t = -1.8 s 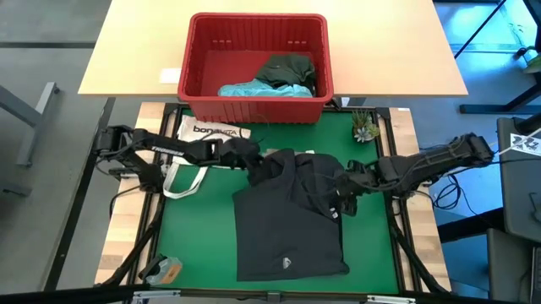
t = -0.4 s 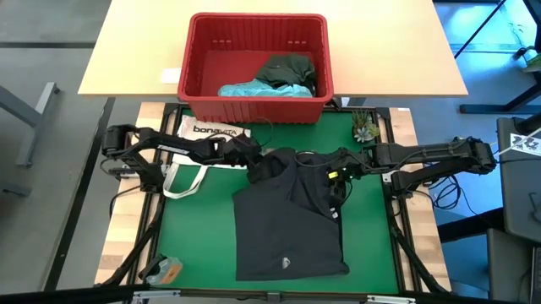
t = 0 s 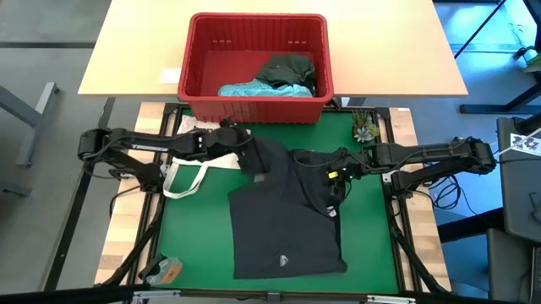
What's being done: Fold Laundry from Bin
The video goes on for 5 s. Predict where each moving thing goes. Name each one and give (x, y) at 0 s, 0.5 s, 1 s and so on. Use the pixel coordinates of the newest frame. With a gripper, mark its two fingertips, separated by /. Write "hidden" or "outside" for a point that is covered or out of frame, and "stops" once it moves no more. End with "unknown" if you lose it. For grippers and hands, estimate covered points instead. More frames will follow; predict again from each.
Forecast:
dark navy shorts: (287, 212) (278, 205) (277, 203) (277, 203) (277, 203) (277, 203) (282, 201) (287, 198) stops
left gripper: (262, 157)/(264, 155) (249, 157)/(249, 147) (247, 166)/(249, 153) (248, 169)/(249, 155) (248, 170)/(249, 155) (248, 170)/(249, 155) (248, 170)/(249, 155) (246, 172)/(248, 158) (242, 179)/(245, 166) (241, 199)/(243, 187) (249, 229)/(252, 219)
right gripper: (315, 176)/(314, 171) (315, 171)/(314, 167) (325, 172)/(324, 160) (320, 172)/(319, 160) (315, 173)/(314, 161) (316, 170)/(315, 165) (322, 159)/(321, 155) (327, 152)/(326, 147) (327, 151)/(327, 141) (329, 163)/(328, 151) (332, 206)/(328, 195)

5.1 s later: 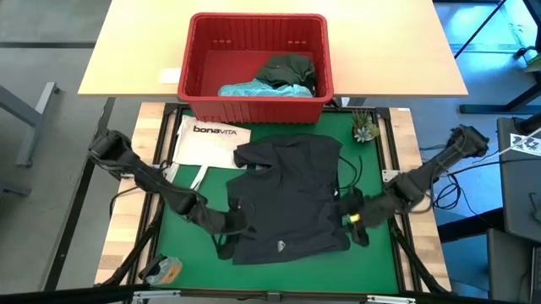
dark navy shorts: (287, 198) (287, 198) (288, 201) (294, 210) stops
folded beige garment: (288, 178) (288, 178) (289, 181) (292, 188) stops
left gripper: (251, 235)/(254, 225) (244, 246)/(248, 241) (244, 251)/(246, 247) (240, 262)/(243, 258) (247, 240)/(251, 233) (258, 208)/(261, 199) (259, 188)/(263, 177) (254, 183)/(257, 171) (258, 178)/(260, 167) (261, 175)/(263, 167) (261, 171)/(262, 165)
right gripper: (333, 215)/(328, 204) (336, 240)/(331, 231) (332, 243)/(329, 239) (338, 251)/(336, 247) (339, 253)/(336, 247) (338, 253)/(335, 243) stops

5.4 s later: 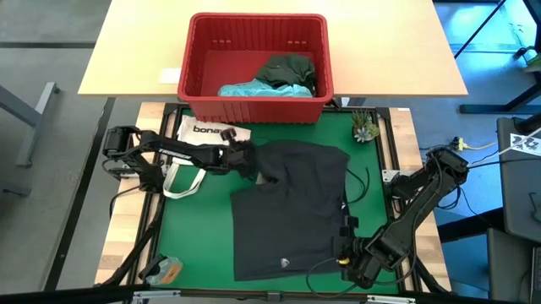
left gripper: (260, 167)/(261, 164) (261, 176)/(263, 172) (259, 173)/(260, 163) (254, 174)/(256, 162) (256, 182)/(260, 171) (254, 220)/(259, 210) (248, 238)/(254, 228) (243, 257)/(249, 246) (242, 264)/(249, 253) (243, 269)/(249, 257) (243, 268)/(249, 258)
right gripper: (336, 253)/(333, 241) (336, 253)/(333, 241) (336, 253)/(333, 241) (332, 254)/(329, 242) (332, 257)/(329, 246) (339, 270)/(335, 259) (339, 271)/(334, 260) (339, 273)/(334, 262) (339, 273)/(334, 262) (340, 274)/(335, 263) (341, 269)/(336, 259)

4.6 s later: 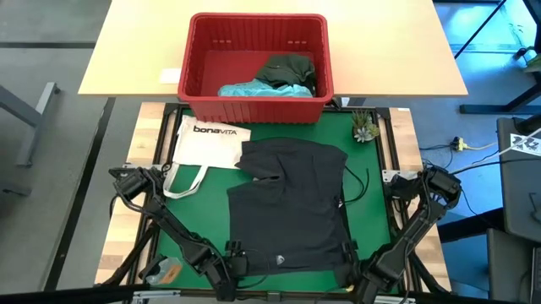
dark navy shorts: (287, 206) (287, 206) (287, 206) (290, 219) (292, 232) (294, 229) (297, 207) (295, 194) (297, 191) stops
folded beige garment: (288, 185) (288, 185) (288, 185) (291, 198) (294, 210) (295, 215) (297, 216) (293, 212) stops
left gripper: (243, 269)/(249, 258) (243, 268)/(248, 259) (243, 265)/(246, 261) (234, 265)/(236, 261) (225, 264)/(227, 261) (226, 245)/(227, 241) (244, 180)/(245, 177) (256, 141)/(257, 138) (275, 138)/(276, 134) (280, 142)/(281, 136) (282, 145)/(284, 136)
right gripper: (340, 274)/(335, 263) (340, 268)/(336, 259) (340, 263)/(337, 259) (346, 278)/(344, 274) (353, 292)/(351, 288) (354, 286)/(352, 282) (349, 245)/(347, 241) (343, 225)/(341, 220) (347, 214)/(345, 210) (349, 213)/(346, 207) (351, 215)/(346, 206)

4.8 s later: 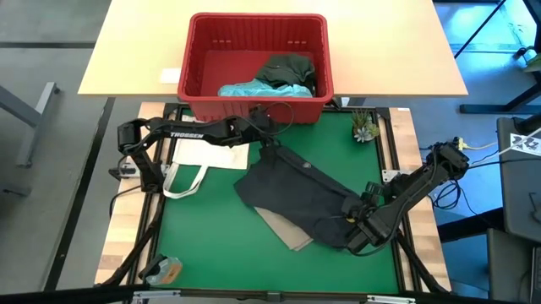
left gripper: (281, 144)/(282, 136) (284, 147)/(285, 137) (283, 159)/(285, 148) (281, 175)/(284, 164) (279, 190)/(283, 179) (279, 207)/(285, 196) (270, 213)/(276, 202) (262, 211)/(268, 201) (268, 209)/(272, 200) (278, 206)/(281, 201) (279, 207)/(281, 202)
right gripper: (351, 215)/(346, 206) (352, 215)/(346, 205) (345, 215)/(339, 205) (340, 212)/(334, 202) (339, 209)/(334, 198) (345, 218)/(339, 207) (345, 231)/(340, 220) (338, 236)/(333, 226) (332, 235)/(328, 226) (326, 230)/(324, 224) (323, 224)/(320, 219)

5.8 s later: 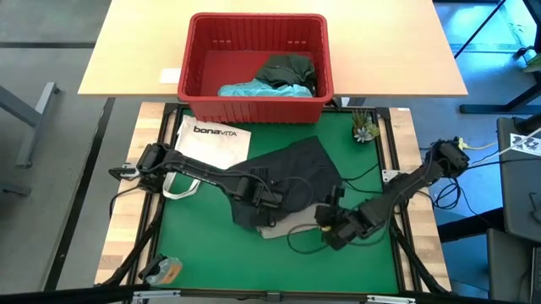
dark navy shorts: (281, 183) (280, 184) (280, 185) (276, 190) (271, 195) stops
left gripper: (280, 209)/(282, 203) (271, 219)/(276, 211) (265, 215)/(269, 208) (263, 217)/(266, 212) (269, 229)/(272, 224) (269, 236)/(273, 229) (266, 242)/(272, 232) (267, 244)/(273, 233) (268, 244)/(274, 234) (268, 244)/(273, 236) (267, 243)/(270, 239)
right gripper: (317, 215)/(315, 210) (314, 223)/(311, 214) (308, 226)/(305, 219) (305, 216)/(303, 211) (309, 209)/(307, 201) (319, 228)/(316, 217) (317, 249)/(314, 237) (308, 256)/(308, 243) (303, 255)/(304, 242) (301, 254)/(303, 245) (305, 252)/(306, 247)

